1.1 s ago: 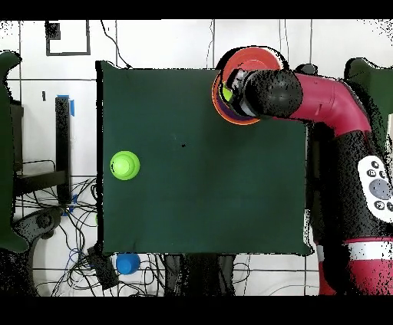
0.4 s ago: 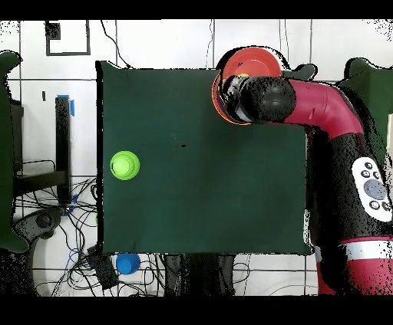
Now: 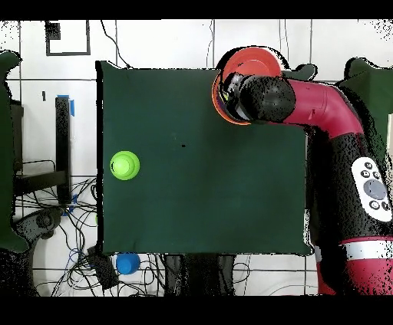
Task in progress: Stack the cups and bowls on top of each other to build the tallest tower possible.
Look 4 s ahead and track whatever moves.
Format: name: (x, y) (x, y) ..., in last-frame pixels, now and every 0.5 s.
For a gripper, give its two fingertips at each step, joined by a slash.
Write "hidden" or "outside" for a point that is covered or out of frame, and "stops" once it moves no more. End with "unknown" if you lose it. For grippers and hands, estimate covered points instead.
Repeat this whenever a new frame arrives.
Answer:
gripper: (232, 81)/(244, 88) (234, 80)/(246, 87) (235, 82)/(247, 89) (235, 82)/(247, 88) (235, 82)/(247, 88) (235, 82)/(247, 88) (236, 83)/(248, 90) (242, 85)/(254, 92) (247, 78)/(260, 85)

